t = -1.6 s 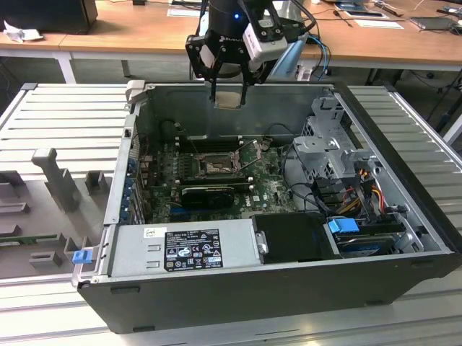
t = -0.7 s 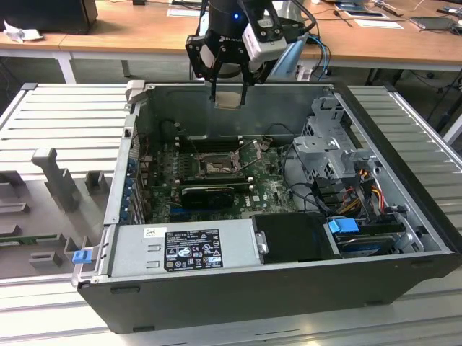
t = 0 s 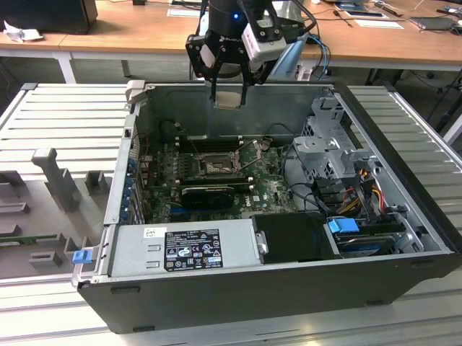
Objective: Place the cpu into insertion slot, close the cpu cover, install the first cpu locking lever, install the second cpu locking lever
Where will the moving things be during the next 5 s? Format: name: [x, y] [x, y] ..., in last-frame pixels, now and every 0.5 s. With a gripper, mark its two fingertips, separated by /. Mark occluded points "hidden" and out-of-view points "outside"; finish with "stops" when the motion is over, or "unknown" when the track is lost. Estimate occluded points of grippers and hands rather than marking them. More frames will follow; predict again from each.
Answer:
gripper: [241, 103]/[216, 100] [241, 103]/[216, 100] [241, 106]/[216, 102] [241, 107]/[216, 104] [241, 108]/[217, 104] [242, 109]/[218, 104] [242, 110]/[218, 104] stops

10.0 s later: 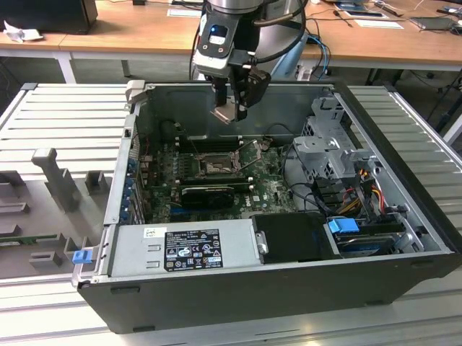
square silver CPU: [228, 112] [228, 112] [228, 113] [228, 113] [228, 114] [228, 115] [228, 115] [228, 116] [228, 119] [228, 122] [228, 125]
gripper: [239, 120]/[223, 108] [239, 121]/[223, 108] [238, 121]/[223, 109] [238, 122]/[224, 109] [238, 122]/[224, 109] [238, 123]/[225, 110] [238, 124]/[225, 111] [237, 126]/[227, 112] [236, 129]/[229, 114] [235, 131]/[230, 116] [234, 134]/[230, 119]

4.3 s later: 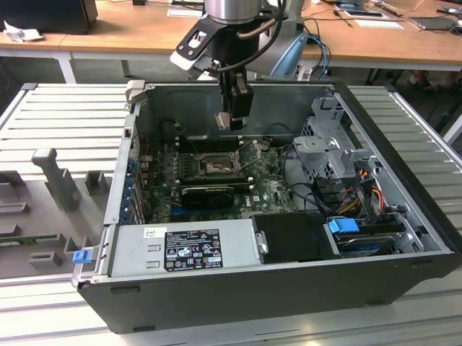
square silver CPU: [228, 120] [228, 124] [228, 128] [228, 131] [227, 135] [227, 138] [227, 142] [227, 145] stops
gripper: [235, 130]/[230, 115] [234, 133]/[230, 118] [234, 135]/[231, 120] [233, 140]/[231, 125] [232, 145]/[230, 130] [232, 148]/[230, 133] [231, 154]/[229, 139] [230, 155]/[229, 140] stops

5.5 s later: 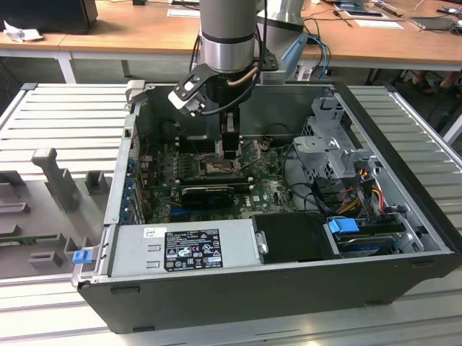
square silver CPU: [227, 149] [225, 152] [224, 154] [223, 155] [222, 156] [222, 157] [222, 158] [221, 158] [221, 159] stops
gripper: [230, 159]/[229, 144] [229, 161]/[228, 146] [228, 164]/[226, 149] [226, 165]/[224, 150] [226, 166]/[224, 151] [225, 167]/[224, 152] [225, 168]/[224, 153] [225, 169]/[223, 154] stops

